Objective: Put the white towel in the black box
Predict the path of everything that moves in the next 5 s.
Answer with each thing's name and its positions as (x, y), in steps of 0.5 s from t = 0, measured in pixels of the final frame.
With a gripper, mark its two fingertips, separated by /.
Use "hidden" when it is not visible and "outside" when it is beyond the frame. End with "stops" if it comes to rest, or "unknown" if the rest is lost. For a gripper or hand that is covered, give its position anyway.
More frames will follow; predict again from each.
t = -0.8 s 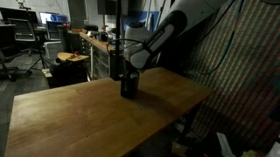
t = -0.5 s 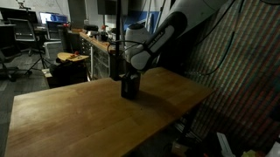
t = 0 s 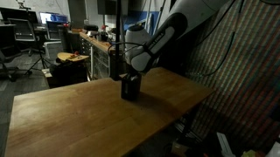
gripper: (133, 81)/(131, 83) (134, 80)/(131, 83) (133, 75)/(131, 78) (133, 71)/(130, 74) (133, 68)/(130, 71) (132, 71)/(131, 71) (135, 75)/(134, 75) (134, 77)/(133, 78) (134, 79)/(133, 80) (134, 83)/(133, 84) (133, 83)/(133, 84)

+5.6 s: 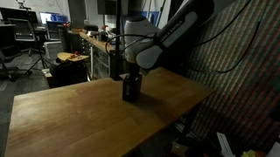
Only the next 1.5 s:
gripper: (133, 82)/(133, 82) (133, 79)/(132, 80) (132, 74)/(132, 75) (134, 70)/(133, 70)

